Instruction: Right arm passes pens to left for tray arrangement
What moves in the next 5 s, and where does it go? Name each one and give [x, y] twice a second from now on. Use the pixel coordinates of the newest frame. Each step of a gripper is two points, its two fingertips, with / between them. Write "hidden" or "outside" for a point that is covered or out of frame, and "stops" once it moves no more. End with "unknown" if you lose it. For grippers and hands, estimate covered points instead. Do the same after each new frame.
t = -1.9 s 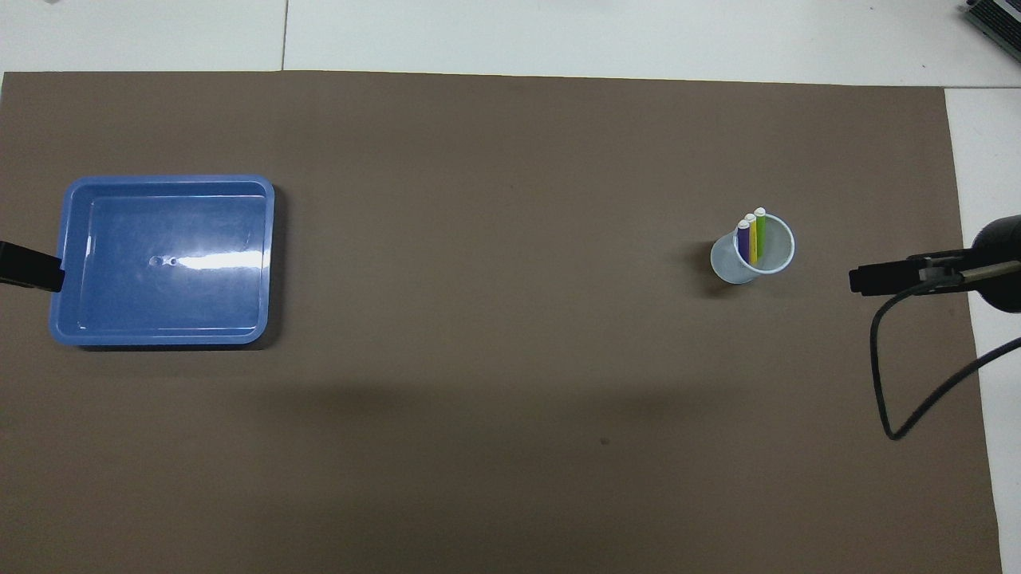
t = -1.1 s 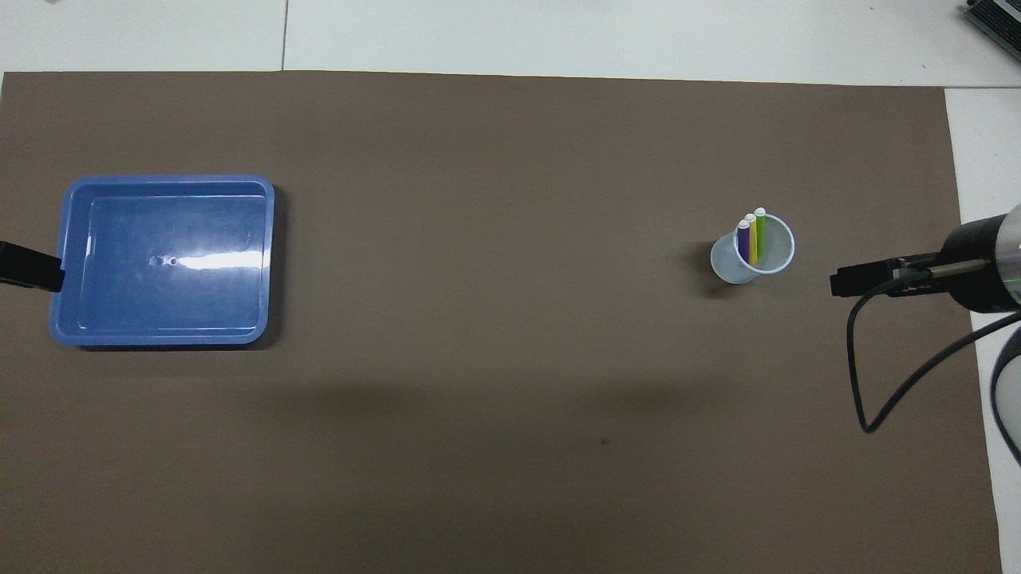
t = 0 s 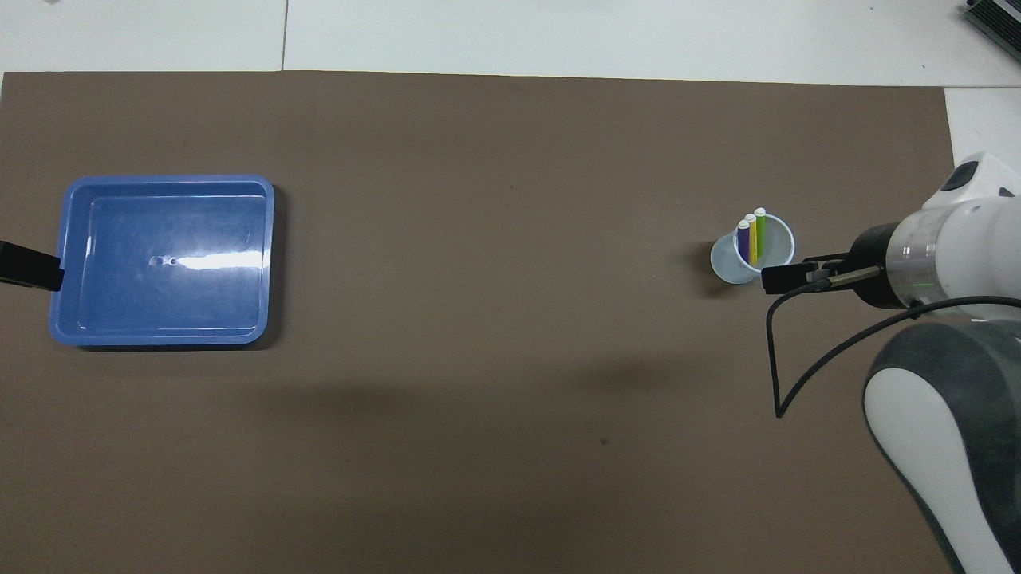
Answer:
robot's right gripper: [840, 269]/[767, 279] [828, 263]/[760, 277] [814, 246]/[756, 257] [830, 212]/[773, 219] [828, 180]/[768, 187] [818, 164]/[759, 168] [800, 166]/[743, 162] [781, 181]/[730, 171] [767, 200]/[722, 188] [763, 212]/[719, 202] [767, 220]/[723, 210]

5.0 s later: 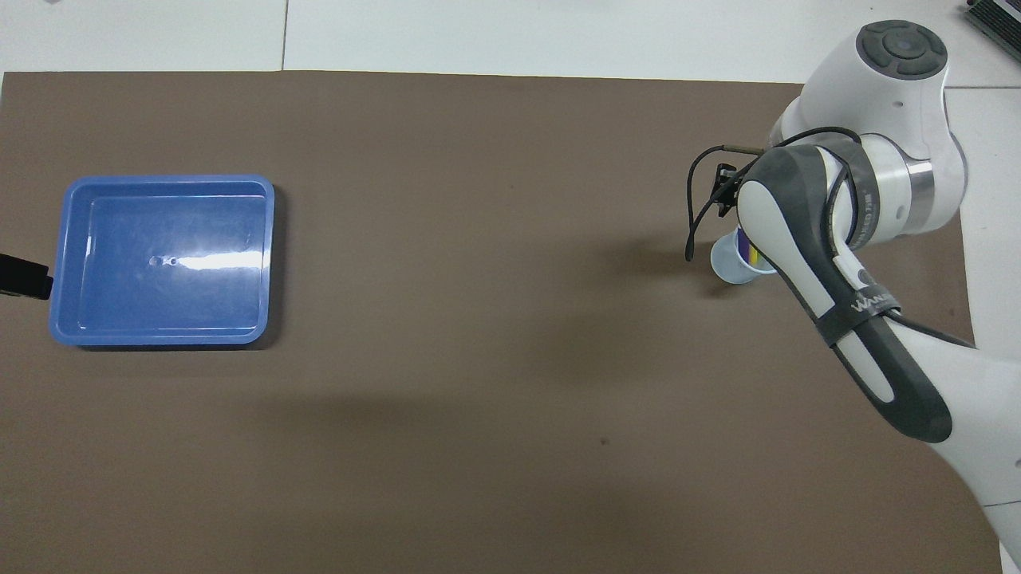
robot's left gripper: [37, 286]/outside [33, 290]/outside [32, 298]/outside [26, 301]/outside [42, 311]/outside [46, 315]/outside [61, 315]/outside [67, 315]/outside [69, 318]/outside [75, 316]/outside [128, 316]/[41, 341]
robot's right gripper: [767, 219]/[723, 210] [770, 226]/[729, 217] [768, 228]/[731, 219] [766, 231]/[731, 222] [764, 230]/[734, 222] [758, 229]/[737, 223] [761, 225]/[747, 222] [762, 226]/[748, 222] [771, 219]/[757, 217] [796, 199]/[781, 200] [767, 197]/[752, 200]

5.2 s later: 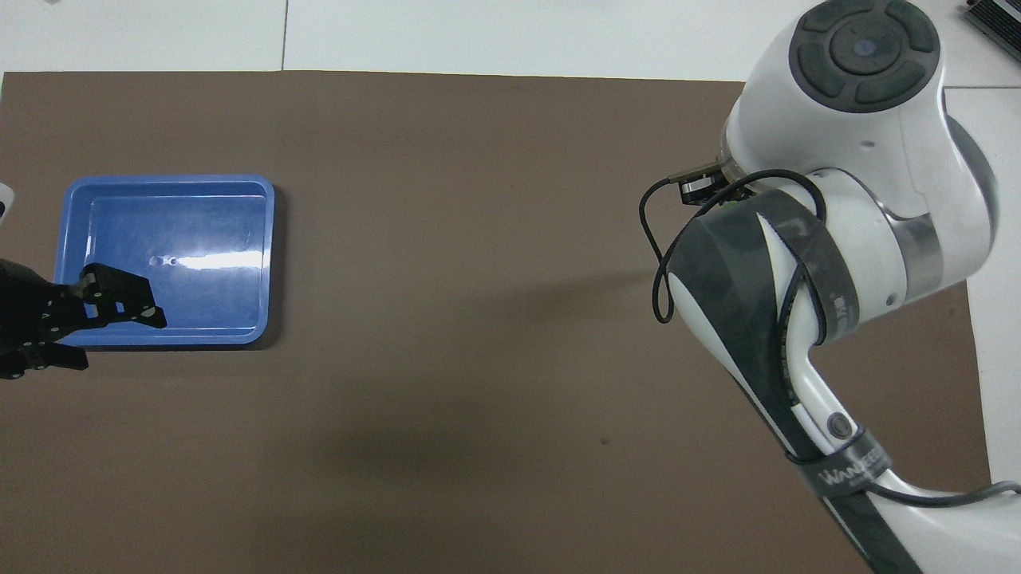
green pen: hidden [639, 176] [561, 157] [490, 171] [434, 189] [407, 201] [389, 211] [371, 222] [365, 225] stops
robot's left gripper: [151, 318]/[75, 354] [176, 317]/[125, 373] [216, 306]/[183, 376] [232, 282]/[222, 355] [253, 220]/[262, 293] [281, 190]/[300, 259] [323, 176]/[345, 242] [340, 186]/[358, 246] [357, 211]/[362, 226] stops
robot's right gripper: [741, 193]/[725, 196] [653, 165]/[638, 164] [589, 143]/[577, 134] [516, 171]/[507, 157] [449, 191]/[441, 176] [448, 193]/[442, 178] [408, 215]/[402, 200] [391, 228]/[385, 213] [390, 224]/[384, 209] [390, 225]/[383, 210] [414, 253]/[391, 201]

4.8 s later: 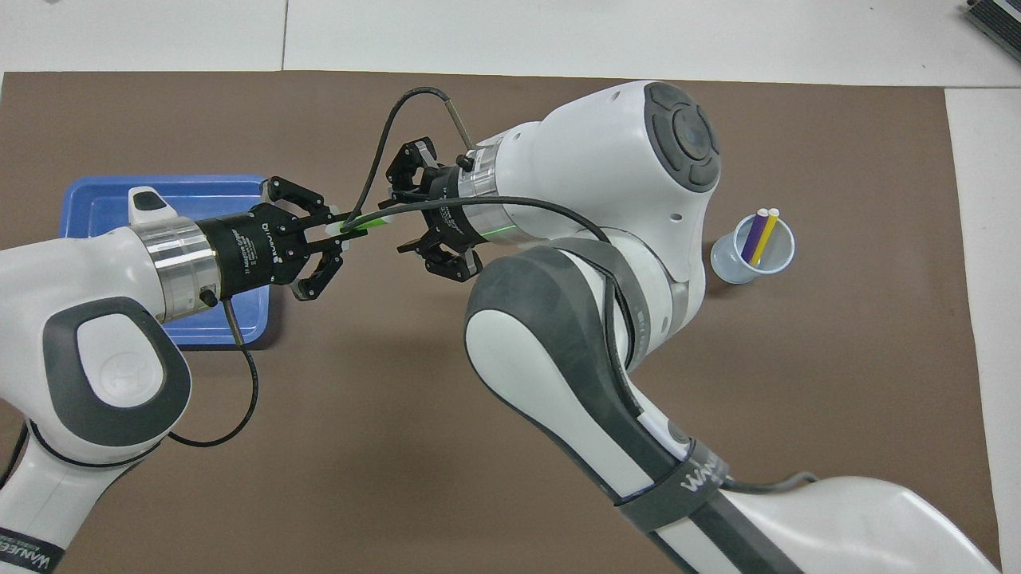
green pen: [364, 225] [361, 242] [367, 291] [314, 325] [208, 289] [159, 273] [130, 274] [115, 270] [115, 279] [111, 286] [112, 290]
robot's left gripper: [354, 213]/[358, 226] [358, 228]/[359, 241] [365, 272]/[362, 283] [318, 306]/[309, 311] [221, 279]/[209, 279] [173, 263]/[162, 260] [140, 264]/[130, 263] [123, 260]/[113, 259] [122, 269]/[112, 268] [119, 277]/[109, 276] [117, 281]/[107, 281]
robot's right gripper: [403, 243]/[387, 206] [439, 263]/[399, 193] [528, 245]/[465, 202] [646, 205]/[578, 189] [738, 179]/[671, 182] [801, 165]/[754, 200] [799, 159]/[776, 214] [783, 190]/[769, 243] [779, 199]/[764, 237] [796, 200]/[766, 222] [802, 202]/[769, 195]

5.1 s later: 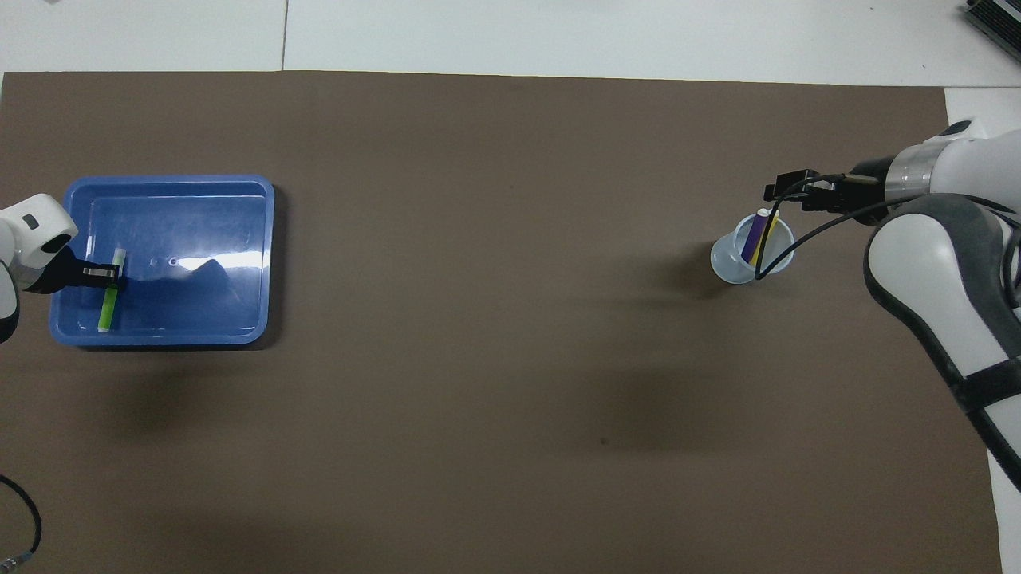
purple pen: [751, 241] [751, 241] [751, 241] [751, 241] [751, 241] [751, 241] [752, 241] [755, 241] [758, 239] [763, 236] [776, 226]
robot's left gripper: [118, 281]/[108, 281] [125, 281]/[112, 281] [137, 281]/[111, 282] [144, 275]/[89, 275] [138, 256]/[79, 254] [127, 232]/[64, 231] [126, 232]/[61, 229] [126, 233]/[62, 230] [137, 234]/[70, 235] [164, 248]/[103, 271] [190, 253]/[134, 292]
robot's right gripper: [803, 203]/[767, 194] [797, 212]/[752, 207] [799, 210]/[756, 209] [792, 209]/[750, 210] [787, 211]/[748, 212] [784, 214]/[748, 216] [777, 213]/[755, 214] [772, 211]/[761, 212] [772, 211]/[760, 212] [777, 204]/[766, 205] [788, 191]/[777, 193]

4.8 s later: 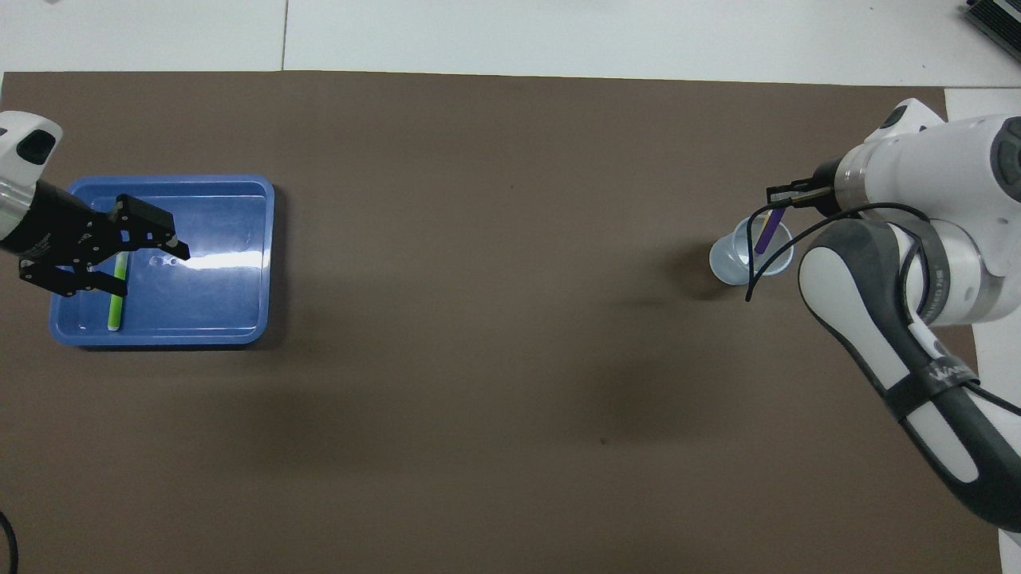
purple pen: [769, 230] [791, 217] [771, 219] [676, 231] [576, 231] [491, 225] [433, 211] [402, 202] [379, 206] stops
robot's left gripper: [181, 252]/[122, 286] [211, 250]/[165, 306] [233, 232]/[201, 305] [250, 217]/[225, 292] [299, 199]/[285, 272] [335, 174]/[337, 245] [363, 173]/[372, 242] [377, 167]/[389, 236] [381, 165]/[394, 226] [382, 174]/[391, 221] [378, 185]/[383, 215]
robot's right gripper: [785, 195]/[773, 197] [805, 179]/[793, 182] [786, 178]/[773, 182] [693, 192]/[679, 193] [597, 192]/[583, 192] [501, 181]/[487, 182] [462, 160]/[447, 162] [431, 148]/[416, 150] [401, 159]/[385, 162] stops

